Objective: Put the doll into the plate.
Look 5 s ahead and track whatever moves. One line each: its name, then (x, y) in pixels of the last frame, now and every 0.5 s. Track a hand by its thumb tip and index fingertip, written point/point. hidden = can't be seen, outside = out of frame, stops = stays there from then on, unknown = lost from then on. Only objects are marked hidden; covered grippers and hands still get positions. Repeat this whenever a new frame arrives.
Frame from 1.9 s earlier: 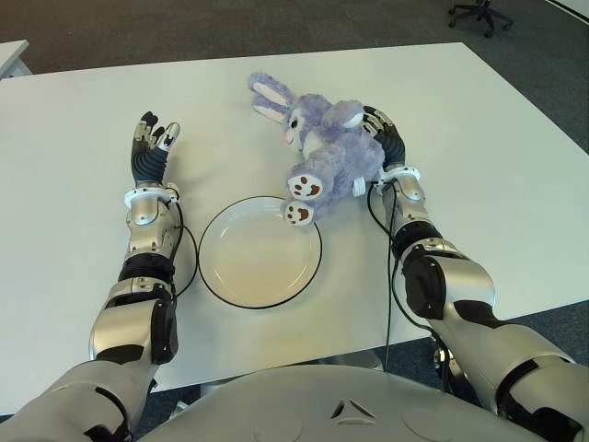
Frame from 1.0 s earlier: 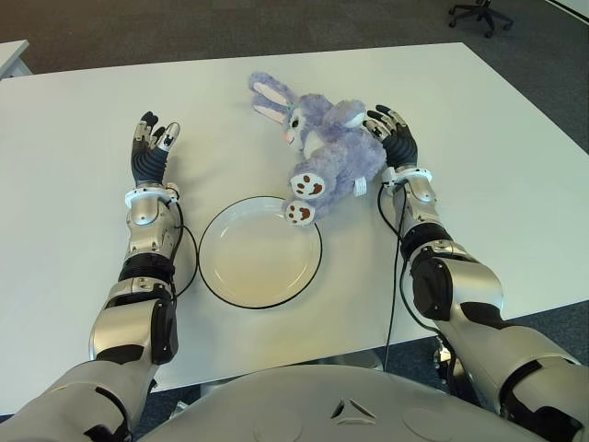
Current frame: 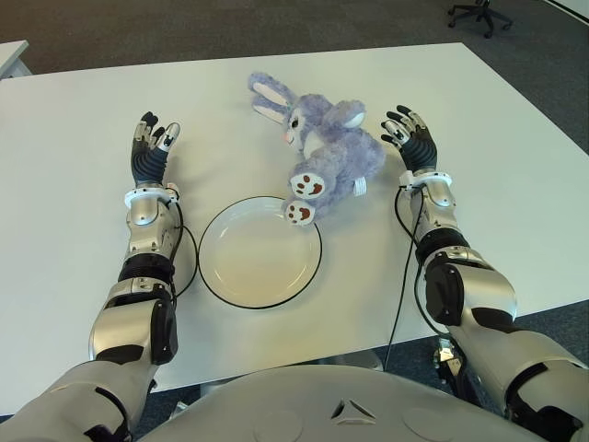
right robot hand: (387, 123)/(398, 108) (393, 125)/(402, 109) (400, 127)/(407, 109) (402, 129)/(404, 111) (402, 132)/(399, 112) (403, 134)/(394, 113) (399, 137)/(388, 115) (402, 133)/(381, 119) (405, 132)/(375, 123) (406, 133)/(373, 127) (402, 135)/(373, 127)

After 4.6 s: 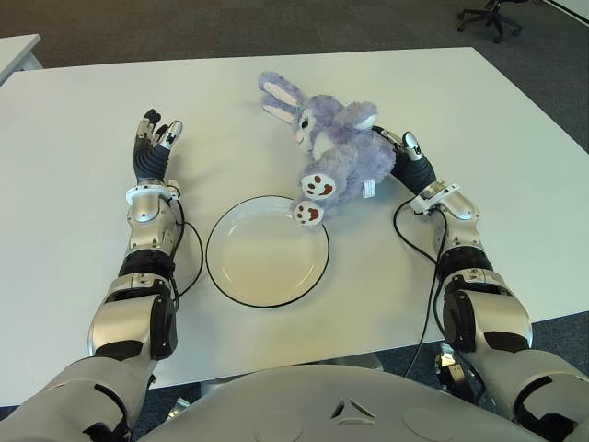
right robot hand: (406, 134)/(373, 127) (401, 136)/(373, 127) (395, 138)/(373, 126) (390, 138)/(372, 125) (391, 136)/(372, 121) (390, 136)/(373, 120) (388, 137)/(373, 121) (384, 138)/(373, 121) stops

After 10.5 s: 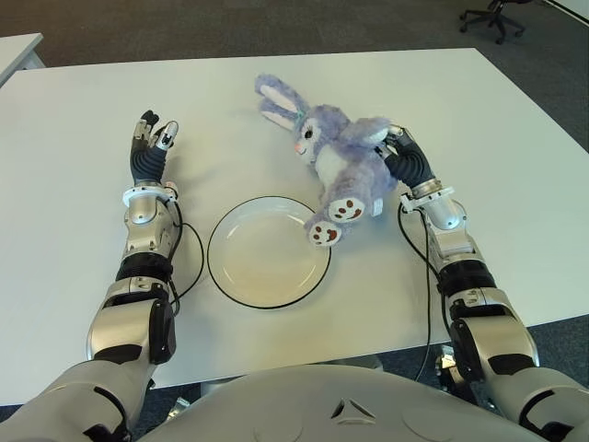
purple plush rabbit: (341, 157) (342, 157) (342, 157) (342, 157) (341, 155) (342, 154) (345, 153) (345, 154) (343, 155) (347, 155) (355, 158)
right robot hand: (377, 149)/(383, 130) (378, 151)/(386, 131) (378, 151)/(387, 131) (381, 148)/(385, 127) (381, 145)/(379, 116) (381, 144)/(372, 112) (381, 143)/(367, 116) (377, 145)/(359, 122) (374, 146)/(356, 123) (374, 149)/(364, 122) (383, 149)/(376, 127)

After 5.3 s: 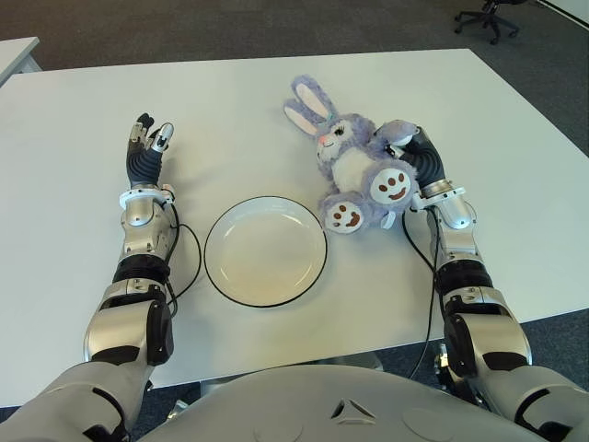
purple plush rabbit: (359, 160) (360, 160) (363, 159) (363, 158) (359, 157) (353, 159) (349, 161) (346, 160) (343, 160) stops
right robot hand: (387, 148)/(383, 129) (388, 148)/(383, 129) (390, 147)/(383, 129) (392, 146)/(383, 129) (390, 145)/(380, 128) (384, 146)/(375, 129) (380, 147)/(370, 129) (377, 146)/(367, 128) (375, 145)/(365, 128) stops

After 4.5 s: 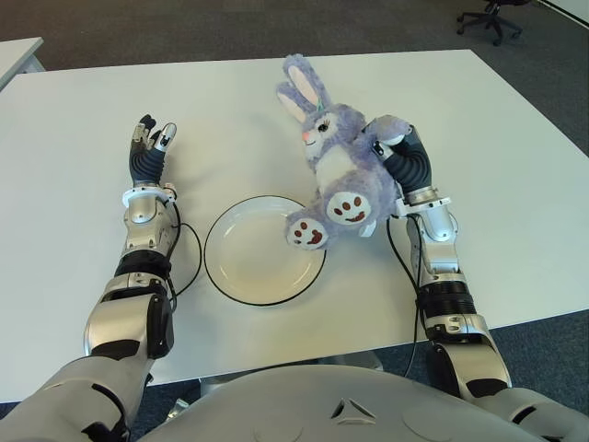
purple plush rabbit: (342, 159) (339, 159) (336, 158) (332, 158) (328, 157) (323, 157) (316, 158) (310, 161) (306, 163) (302, 165) (299, 168)
right robot hand: (375, 145)/(364, 127) (372, 144)/(362, 126) (370, 143)/(360, 125) (366, 142)/(355, 124) (361, 141)/(351, 123) (357, 140)/(346, 122) (349, 140)/(337, 124) (342, 143)/(330, 125) (336, 144)/(324, 127) (332, 145)/(319, 128) (327, 147)/(315, 130)

